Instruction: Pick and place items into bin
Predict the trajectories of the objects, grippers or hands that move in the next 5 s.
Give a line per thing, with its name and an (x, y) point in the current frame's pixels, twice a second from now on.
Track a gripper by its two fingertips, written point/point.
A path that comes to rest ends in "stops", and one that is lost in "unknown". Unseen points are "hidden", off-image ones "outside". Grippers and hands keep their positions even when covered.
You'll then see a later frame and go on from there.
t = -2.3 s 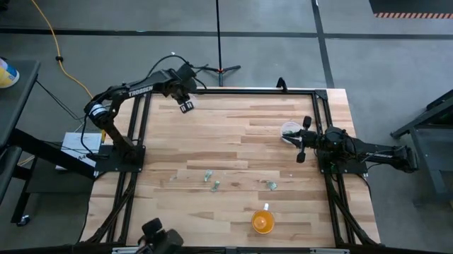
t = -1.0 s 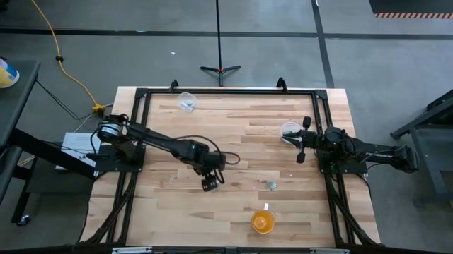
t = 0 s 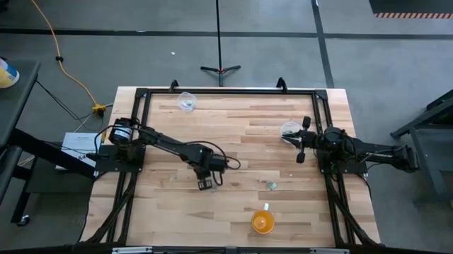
robot's left gripper: (204, 173)/(204, 176) (197, 130)/(197, 132) (190, 102)/(191, 103) (187, 95)/(192, 101) (214, 133)/(216, 142) (219, 174)/(221, 186) (215, 176)/(222, 191) (215, 177)/(220, 187) (218, 180)/(218, 181) (204, 134)/(204, 136) (189, 102)/(189, 103)

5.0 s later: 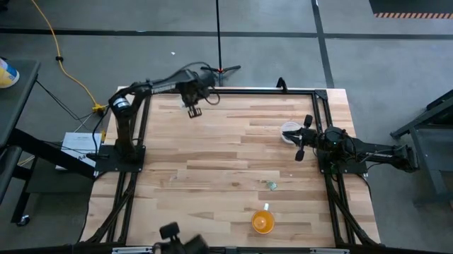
green wrapped candy: (270, 185) (270, 185) (270, 185) (270, 185) (270, 185) (270, 185) (270, 185) (270, 185) (269, 184) (266, 181) (259, 173)
robot's left gripper: (189, 102)/(189, 103) (188, 95)/(191, 102) (242, 131)/(239, 141) (235, 133)/(233, 142) (228, 129)/(227, 133) stops
robot's right gripper: (282, 133)/(283, 133) (283, 132)/(283, 132) (283, 133)/(283, 132) (282, 150)/(281, 146) (282, 176)/(278, 165) (277, 183)/(274, 172) (274, 185)/(271, 175) (268, 190)/(265, 180) (268, 187)/(266, 181) (268, 185)/(267, 183) (257, 171)/(257, 171)

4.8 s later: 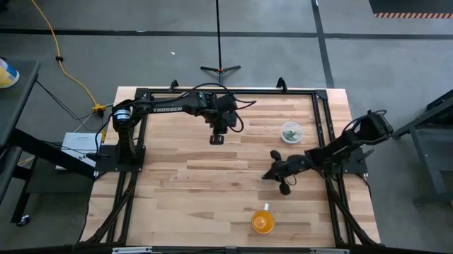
green wrapped candy: (264, 179) (251, 163) (244, 140) (244, 135) (244, 130) (244, 126) hidden hidden hidden hidden hidden
robot's left gripper: (227, 130)/(226, 133) (230, 128)/(230, 132) (233, 130)/(233, 134) (241, 124)/(240, 136) (244, 120)/(246, 134) (246, 122)/(247, 130) (246, 125)/(246, 127) (234, 108)/(235, 110) (231, 95)/(232, 97) (222, 90)/(223, 92) (192, 91)/(193, 93)
robot's right gripper: (262, 179)/(262, 179) (249, 161)/(249, 161) (243, 137)/(243, 137) (243, 128)/(243, 128) (243, 125)/(243, 125) (244, 124)/(244, 124) (243, 126)/(244, 124) (250, 136)/(253, 125) (271, 142)/(271, 142) (284, 142)/(284, 142) (285, 140)/(285, 140)

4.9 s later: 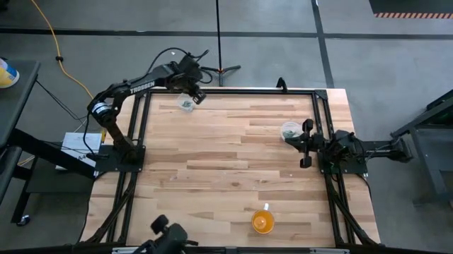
robot's left gripper: (197, 91)/(198, 92) (188, 99)/(189, 100) (191, 96)/(195, 100) (232, 116)/(232, 117) (210, 136)/(210, 137) (186, 138)/(186, 139) (179, 142)/(179, 143) (178, 151)/(178, 152) (177, 156)/(177, 159) stops
robot's right gripper: (285, 140)/(285, 140) (284, 141)/(284, 140) (285, 140)/(285, 139) (285, 136)/(285, 136) (285, 136)/(285, 136) (285, 136)/(285, 136) (285, 144)/(285, 144) (284, 151)/(284, 151) stops

